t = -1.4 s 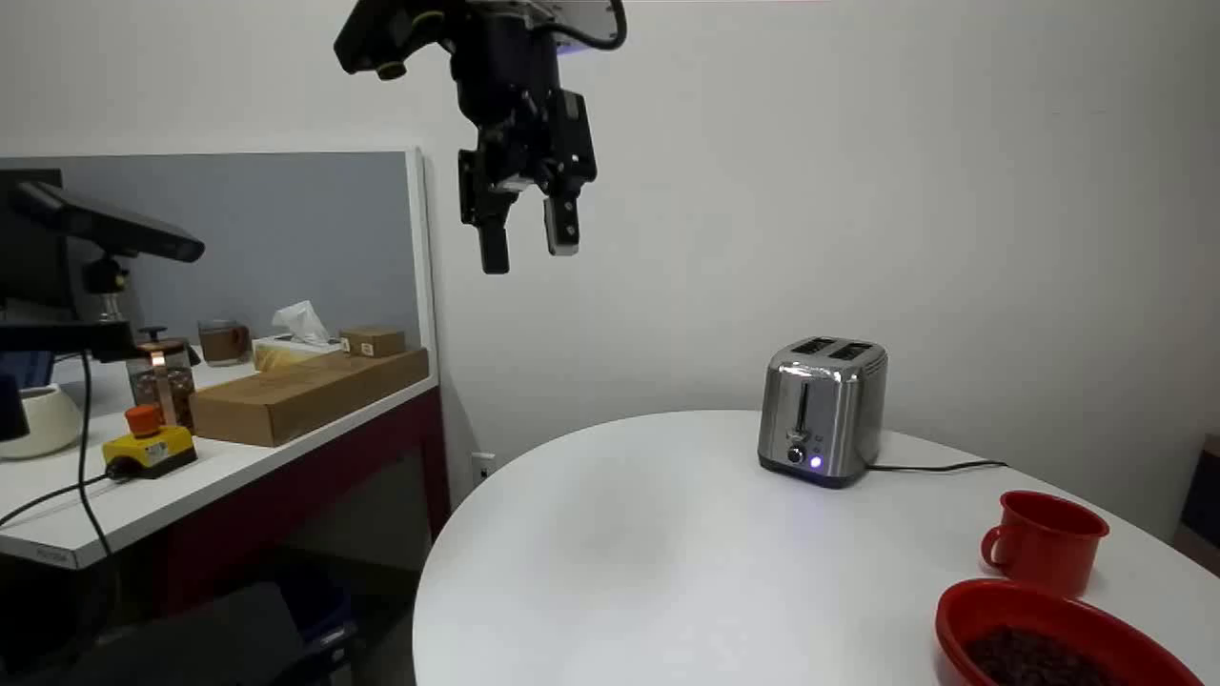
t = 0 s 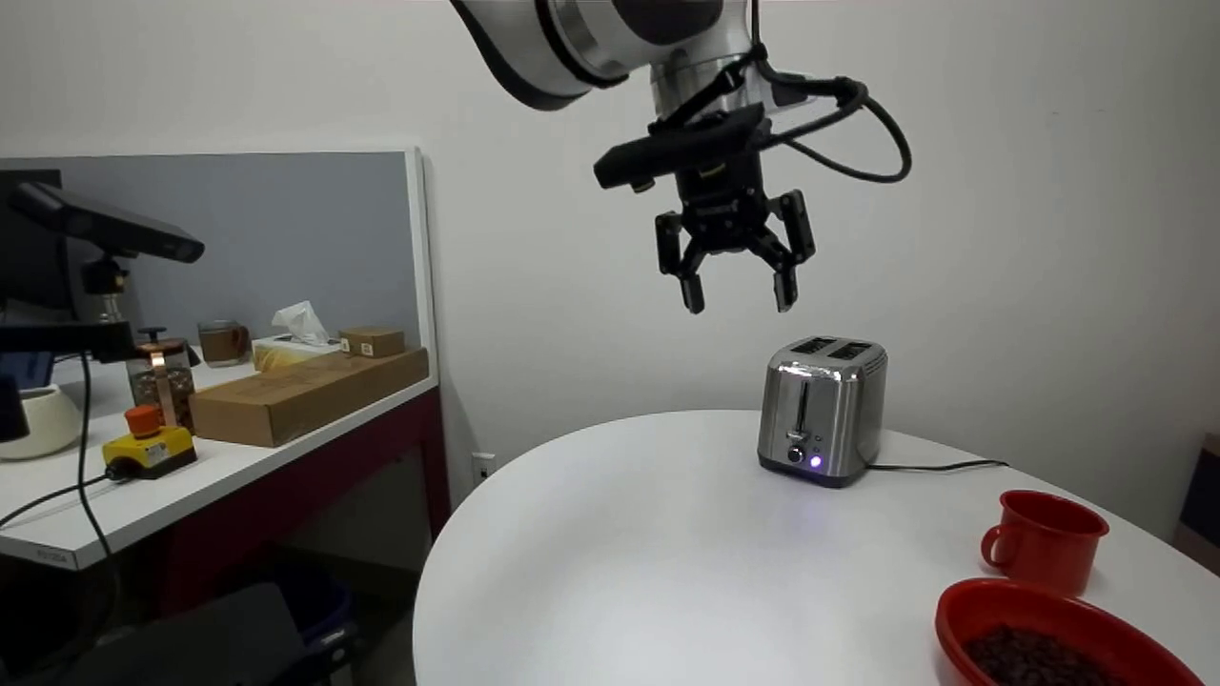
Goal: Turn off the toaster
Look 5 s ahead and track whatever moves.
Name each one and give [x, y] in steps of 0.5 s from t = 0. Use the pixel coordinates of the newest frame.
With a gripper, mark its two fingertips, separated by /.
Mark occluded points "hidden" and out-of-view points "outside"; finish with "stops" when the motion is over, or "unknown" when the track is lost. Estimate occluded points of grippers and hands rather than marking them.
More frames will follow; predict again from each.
toaster lever: [797, 436] [797, 436] [797, 436] [797, 436] [797, 436] hidden hidden hidden hidden hidden [801, 396]
gripper: [784, 311]/[703, 313] [833, 374]/[756, 371] [856, 406]/[785, 405] [878, 424]/[809, 429] [891, 450]/[822, 452] [877, 462]/[813, 462] [879, 465]/[815, 465] [876, 467]/[814, 467] [878, 469]/[816, 469] [884, 469]/[821, 470] [827, 446]/[768, 436]

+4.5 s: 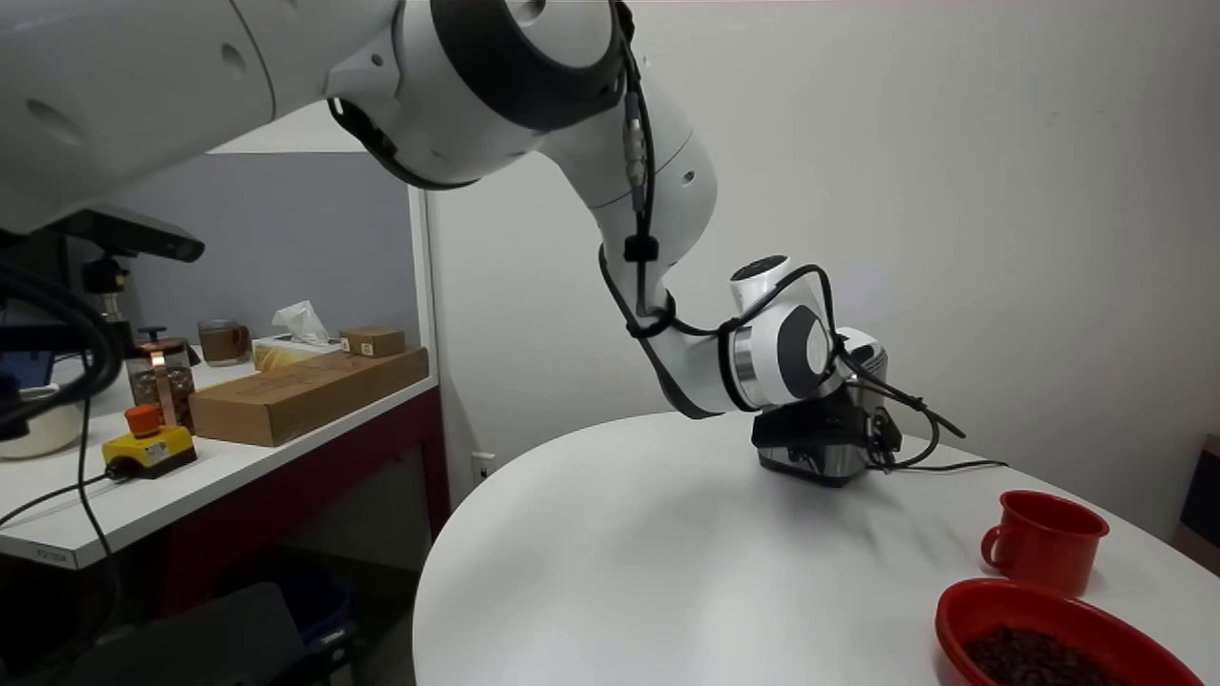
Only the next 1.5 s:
gripper: [884, 469]/[822, 470] [831, 452]/[772, 442] [803, 372]/[741, 359] [748, 324]/[682, 314]

